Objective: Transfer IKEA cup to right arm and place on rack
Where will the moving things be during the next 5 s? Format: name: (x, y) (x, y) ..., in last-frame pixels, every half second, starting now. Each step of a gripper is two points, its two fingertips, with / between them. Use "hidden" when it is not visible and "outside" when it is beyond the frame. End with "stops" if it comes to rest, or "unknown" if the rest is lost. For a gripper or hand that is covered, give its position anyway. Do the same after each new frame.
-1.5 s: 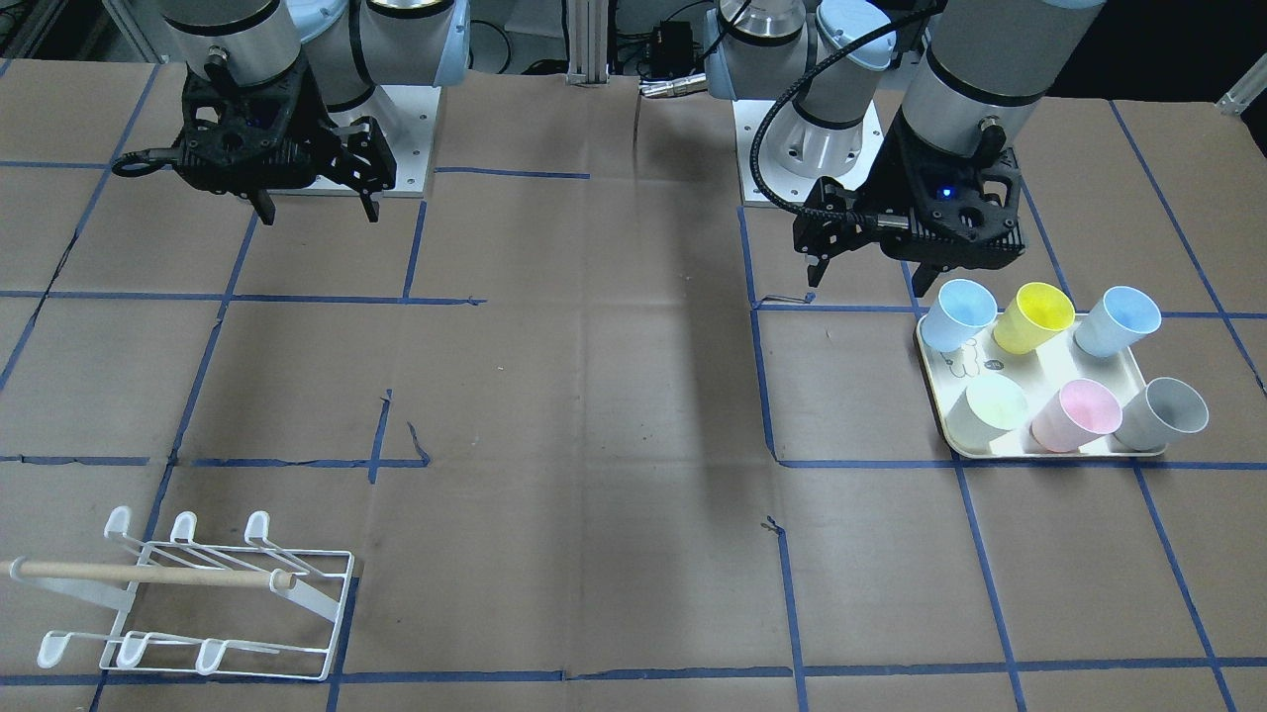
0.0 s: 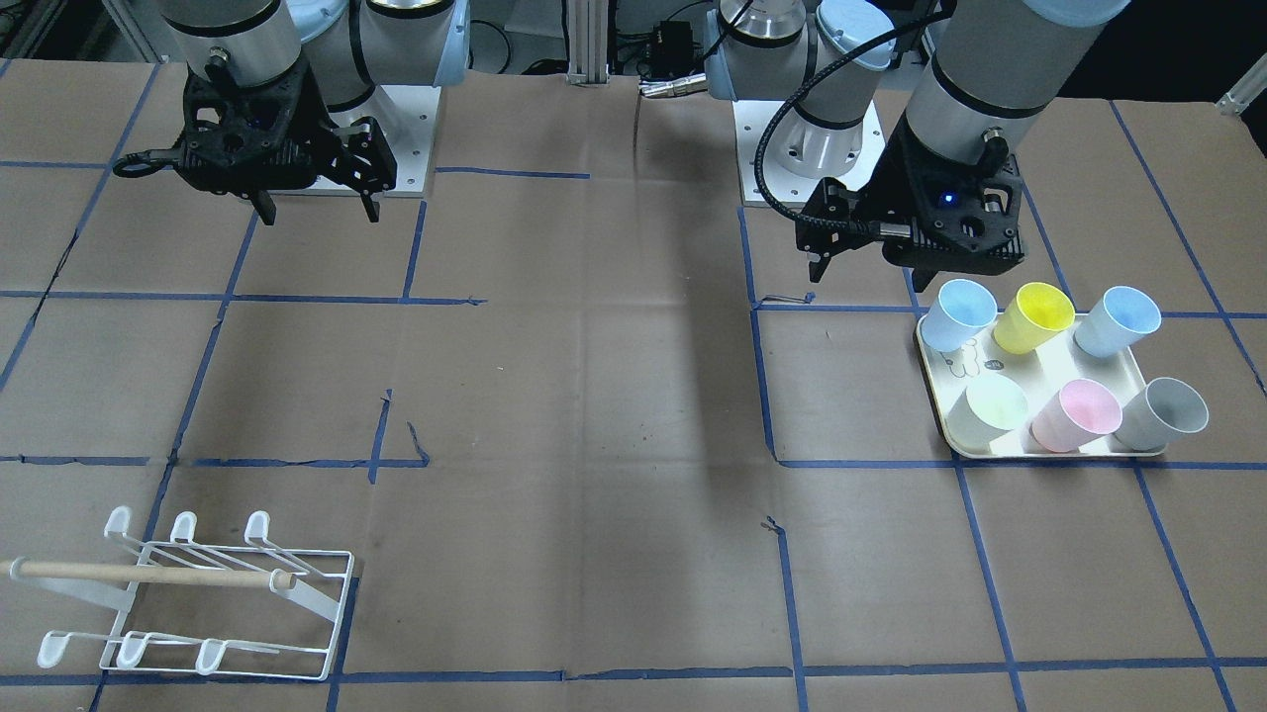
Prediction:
white cup: (986, 409) (986, 409) (986, 409) (986, 409) (986, 409) (986, 409) (987, 409) (996, 403) (1005, 397) (1018, 417) (1031, 445)
robot's left gripper: (911, 286)/(818, 278) (973, 288)/(883, 283) (1089, 287)/(1005, 283) (1080, 328)/(1002, 326) (1037, 368)/(966, 366) (1013, 393)/(945, 391) (1002, 401)/(938, 398) (980, 404)/(952, 403) (987, 387)/(986, 387) (1040, 348)/(1038, 348) (1054, 370)/(1052, 370)
robot's right gripper: (373, 217)/(279, 220) (373, 217)/(279, 220) (373, 217)/(279, 220) (373, 217)/(280, 220) (386, 226)/(293, 231) (420, 284)/(337, 285) (481, 301)/(428, 301) (496, 291)/(473, 294) (493, 275)/(480, 288) (490, 277)/(480, 298) (492, 288)/(481, 307)

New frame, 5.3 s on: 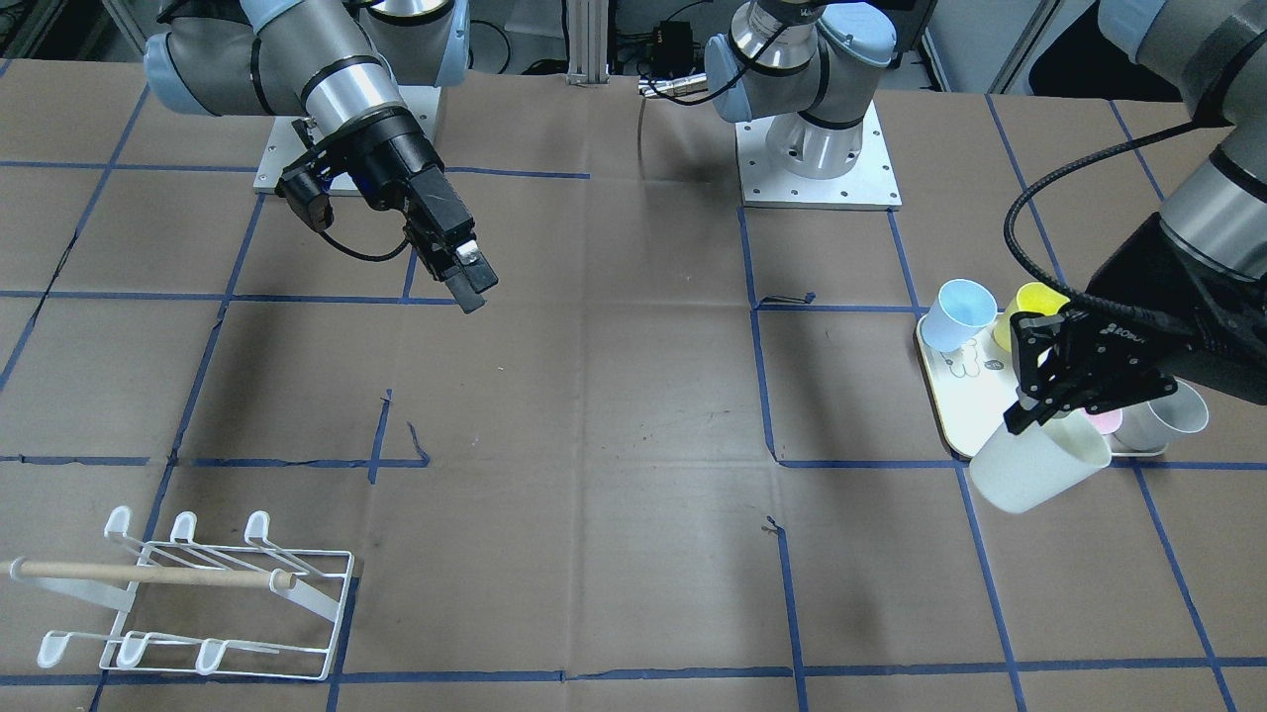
white cup: (1039, 461) (881, 471) (747, 469) (690, 428) (634, 387) (594, 358) stops
robot's left gripper: (1014, 425)/(1012, 425) (896, 479)/(894, 477) (716, 408)/(715, 406) (628, 342)/(627, 340) (602, 321)/(601, 319) stops
robot's right gripper: (488, 290)/(478, 309) (485, 293)/(474, 311) (482, 294)/(472, 314) (478, 318)/(477, 328) (493, 339)/(498, 342) (521, 359)/(526, 356) (539, 361)/(541, 358) (557, 359)/(558, 356) (573, 376)/(572, 371) (586, 389)/(582, 381) (591, 395)/(588, 389)

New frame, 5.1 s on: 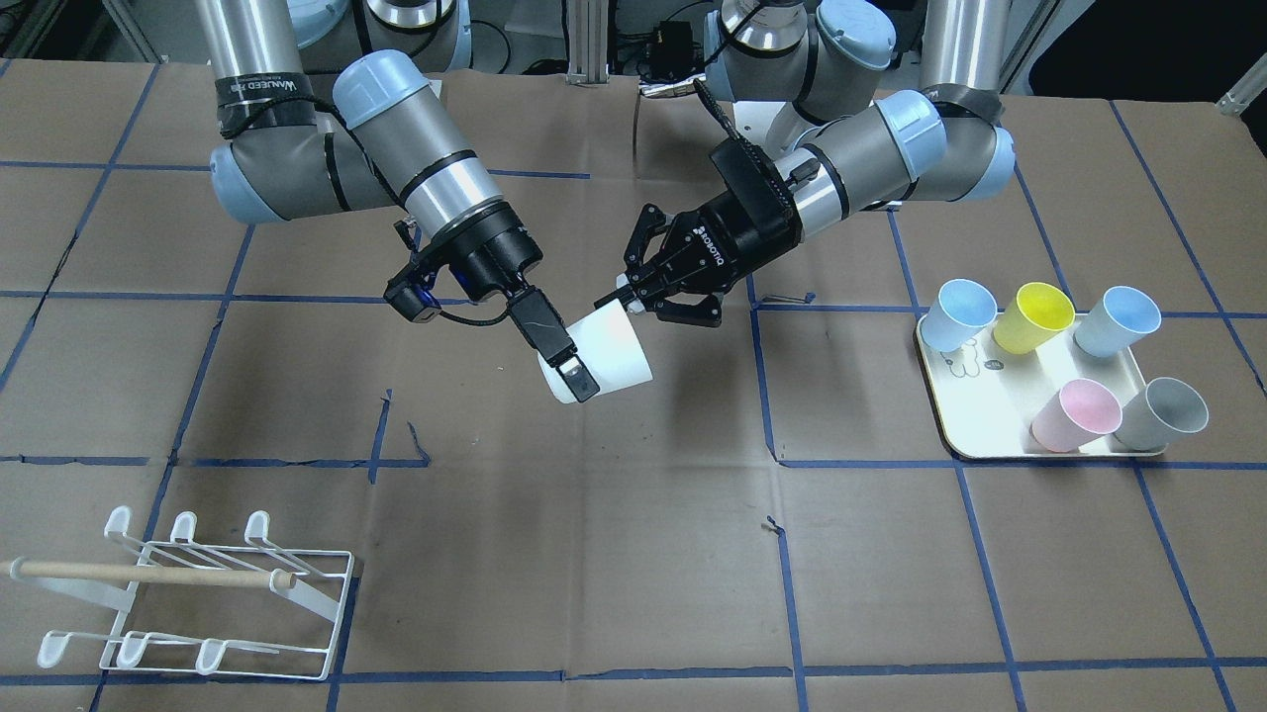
white cup: (596, 356) (594, 357) (592, 358) (487, 401) (376, 446) (268, 506) (198, 571) (177, 627) (172, 663) (193, 665) (213, 667)
robot's left gripper: (598, 316)/(597, 314) (605, 324)/(594, 305) (642, 344)/(595, 268) (719, 354)/(662, 278) (830, 441)/(750, 380) (872, 476)/(784, 452) (896, 352)/(807, 348) (915, 258)/(824, 258) (954, 233)/(872, 231) (1031, 235)/(955, 231) (1029, 271)/(958, 268)
robot's right gripper: (591, 395)/(587, 389) (590, 396)/(586, 390) (586, 400)/(583, 395) (507, 443)/(502, 442) (380, 486)/(351, 495) (267, 528)/(208, 535) (198, 623)/(122, 630) (165, 697)/(81, 707) (202, 695)/(125, 704) (224, 687)/(135, 697) (235, 679)/(127, 692)

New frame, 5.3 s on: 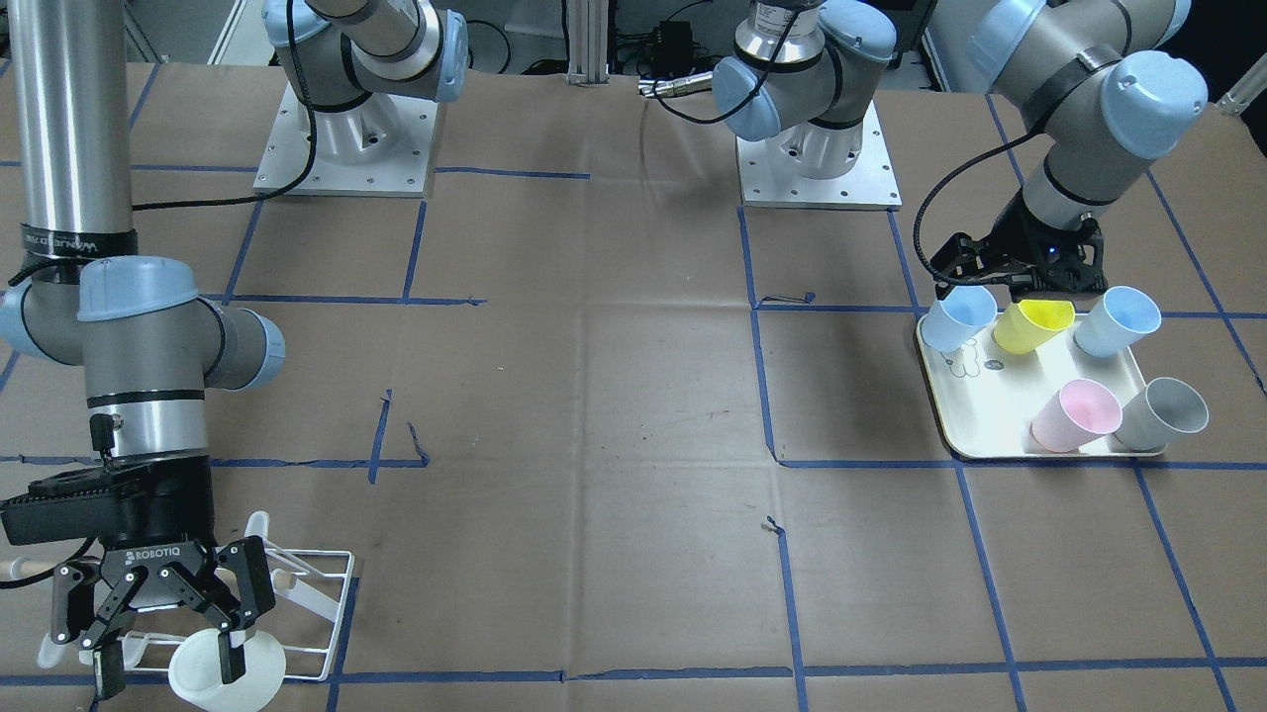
light blue cup: (958, 314) (958, 314) (962, 316) (968, 318) (975, 320) (1021, 303) (1062, 326) (1060, 426) (963, 471) (814, 488) (727, 477)
robot's left gripper: (1009, 295)/(941, 293) (979, 312)/(916, 309) (981, 305)/(918, 303) (976, 302)/(918, 300) (954, 305)/(942, 305) (992, 292)/(990, 292) (1063, 275)/(1061, 275) (1048, 381)/(1046, 380) (954, 448)/(951, 446) (786, 463)/(784, 460) (700, 416)/(699, 414)
robot's right gripper: (230, 679)/(117, 694) (262, 636)/(138, 660) (353, 531)/(249, 561) (439, 468)/(367, 500) (500, 444)/(448, 474) (512, 430)/(485, 450) (504, 423)/(489, 438) (499, 426)/(485, 440) stops

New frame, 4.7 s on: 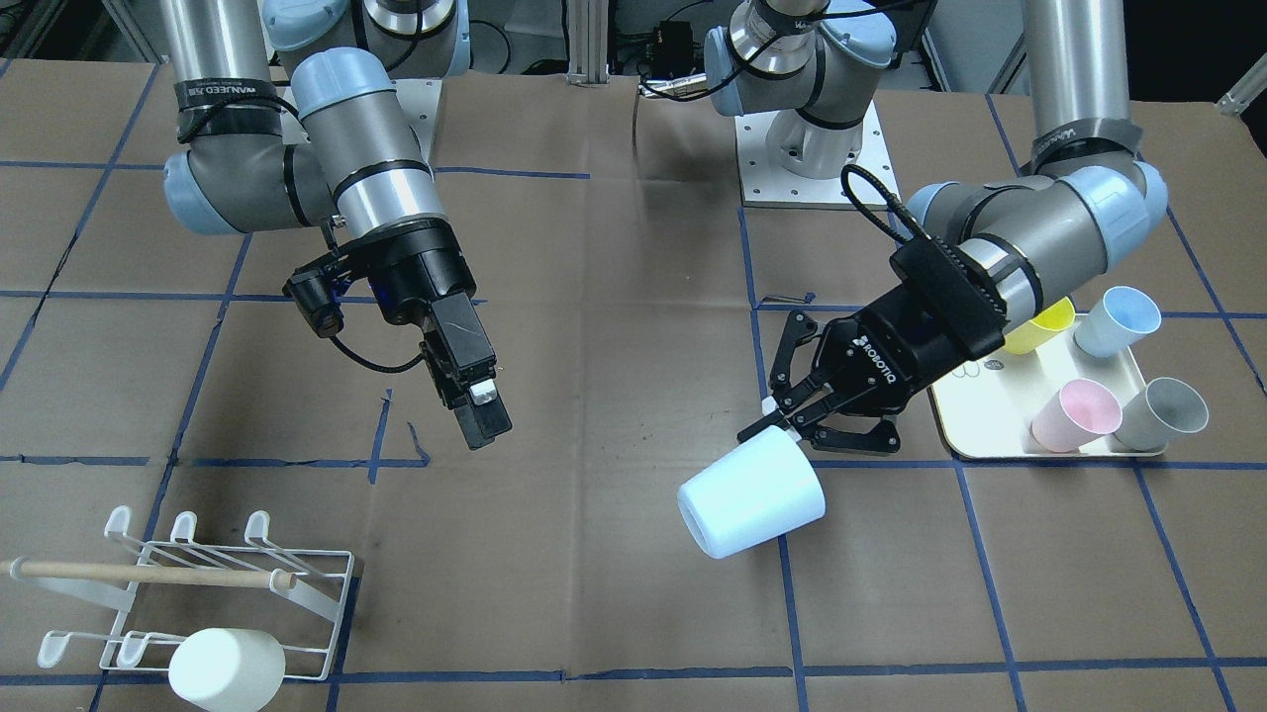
light blue cup: (752, 494) (710, 465) (668, 435) stops
robot's left gripper: (742, 446)/(740, 443) (678, 402)/(676, 399) (663, 394)/(662, 392) (663, 393)/(661, 391) (662, 393)/(660, 391) (662, 393)/(660, 391) (662, 393)/(661, 391) (663, 393)/(661, 390) (663, 392)/(662, 390) (670, 403)/(659, 385) (698, 424)/(654, 355)
robot's right gripper: (498, 434)/(485, 444) (498, 434)/(500, 437) (535, 420)/(534, 423) (586, 395)/(577, 401) (611, 400)/(598, 408) (635, 426)/(619, 431) (644, 444)/(627, 447) (647, 453)/(630, 454) (652, 459)/(637, 460) stops

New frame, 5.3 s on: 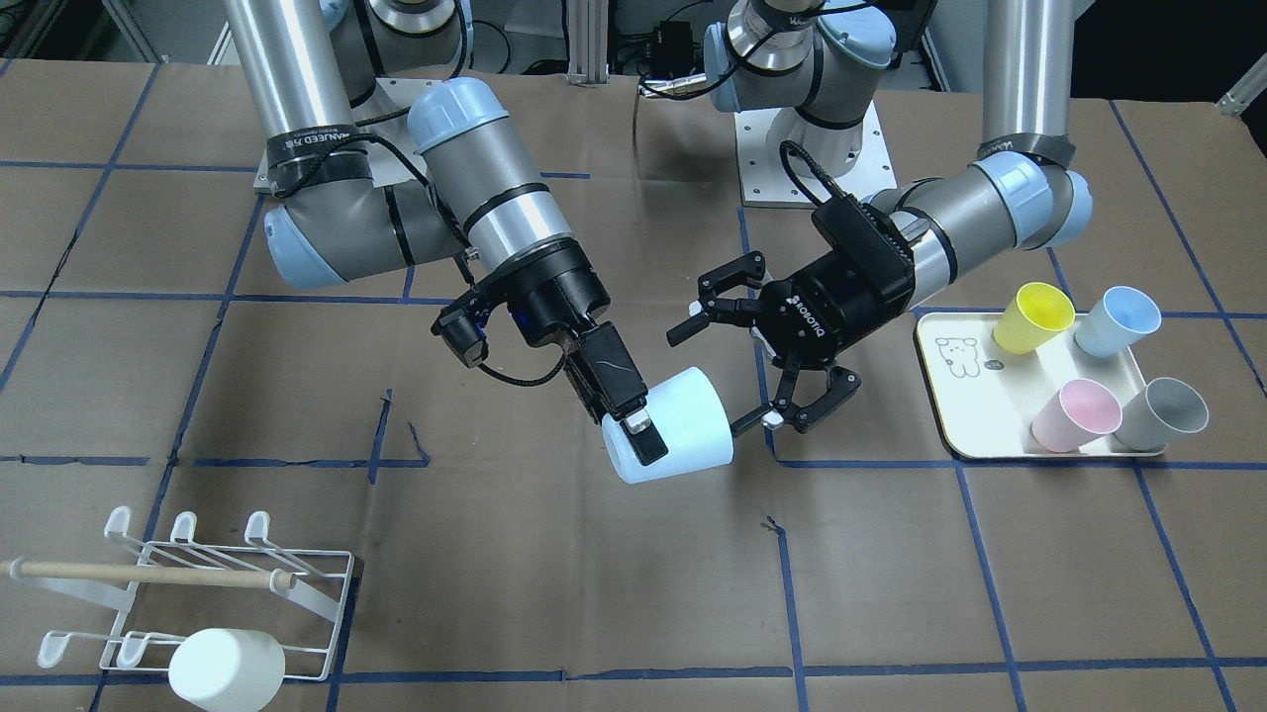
light blue cup: (667, 425) (524, 478) (380, 530) (237, 581) (93, 607) (30, 626) (24, 641) (25, 652) (45, 649) (65, 647) (79, 645)
robot's left gripper: (730, 429)/(673, 345) (835, 444)/(764, 363) (915, 535)/(823, 465) (923, 560)/(822, 528) (911, 409)/(818, 401) (926, 302)/(831, 299) (923, 296)/(830, 294) (920, 308)/(828, 306) stops
robot's right gripper: (653, 457)/(640, 459) (599, 489)/(591, 490) (414, 566)/(404, 568) (239, 601)/(191, 615) (54, 635)/outside (0, 657)/outside outside (3, 685)/outside (35, 671)/outside (38, 663)/outside (59, 657)/outside

